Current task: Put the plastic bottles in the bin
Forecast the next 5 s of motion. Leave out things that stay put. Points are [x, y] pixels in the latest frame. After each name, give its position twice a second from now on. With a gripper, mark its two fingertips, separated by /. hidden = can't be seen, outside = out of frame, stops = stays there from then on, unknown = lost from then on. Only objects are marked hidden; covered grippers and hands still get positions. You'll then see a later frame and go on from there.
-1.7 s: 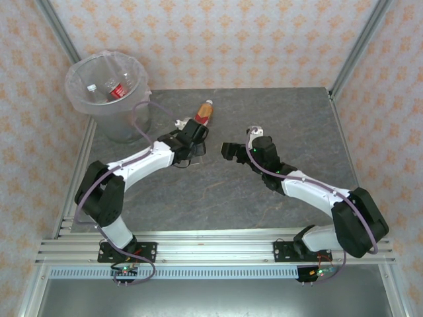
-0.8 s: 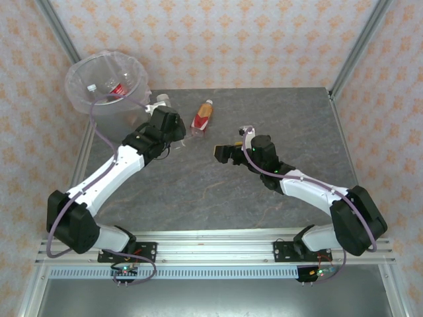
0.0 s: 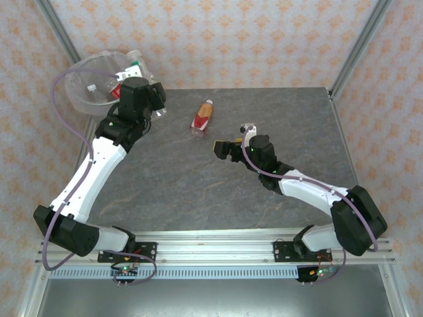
clear bottle with green label: [147, 86] [124, 71] [102, 56] [81, 43] [89, 61] [105, 87] [114, 98] [112, 101] stops
robot's left gripper: [142, 91]/[156, 87] [116, 72]/[130, 66] [90, 63]/[104, 55] [75, 50]/[89, 45] [81, 56]/[96, 54] [69, 58]/[96, 53] [84, 54]/[110, 44] [123, 59]/[148, 50] [164, 75]/[190, 71] [180, 101]/[203, 100] [189, 116]/[210, 119]
robot's right gripper: [217, 142]/[236, 140] [224, 141]/[244, 140] [225, 142]/[246, 141] [227, 140]/[248, 140] [228, 142]/[249, 142] [229, 142]/[250, 142] [229, 142]/[250, 142] [231, 143]/[252, 143] [238, 143]/[260, 147] [238, 143]/[259, 148] [238, 146]/[259, 150]

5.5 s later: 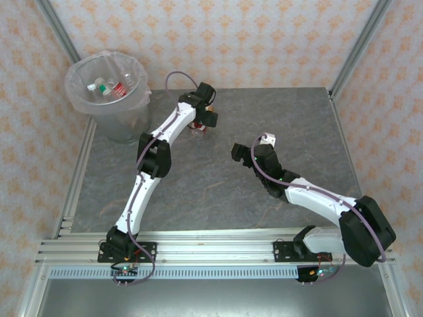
bottle with orange and red label: [202, 118] [203, 118] [203, 118] [202, 117] [200, 114] [198, 110] [183, 94] [142, 71] [104, 55] [91, 59] [89, 76]
robot's left gripper: [193, 119]/[210, 122] [194, 119]/[207, 122] [196, 119]/[207, 122] [195, 118]/[207, 121] [194, 114]/[206, 117] [191, 111]/[203, 113] [178, 98]/[192, 99] [143, 76]/[158, 74] [92, 59]/[108, 51] [78, 64]/[94, 58] [77, 78]/[92, 72]
robot's right gripper: [238, 145]/[259, 150] [238, 147]/[259, 151] [230, 147]/[251, 150] [227, 147]/[248, 151] [226, 148]/[247, 151] [223, 145]/[243, 145] stops

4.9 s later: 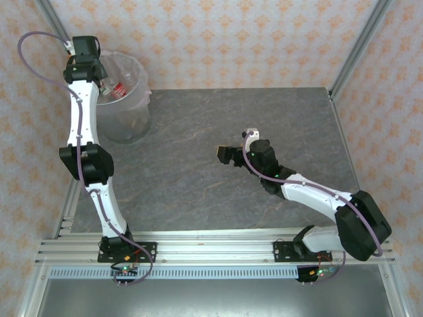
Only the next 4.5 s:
bottle with orange and red label: [89, 70] [93, 88] [96, 90] stops
robot's left gripper: [77, 75]/[91, 70] [79, 78]/[100, 67] [84, 71]/[108, 56] [95, 95]/[118, 81] [91, 139]/[113, 125] [101, 165]/[123, 153] [130, 152]/[153, 150] [121, 152]/[144, 147] stops
robot's right gripper: [221, 147]/[241, 145] [221, 148]/[242, 146] [224, 147]/[245, 145] [246, 141]/[269, 142] [278, 137]/[302, 144] [290, 144]/[314, 151] [288, 147]/[311, 153] [294, 146]/[316, 153] [289, 140]/[311, 147] [284, 143]/[305, 148]

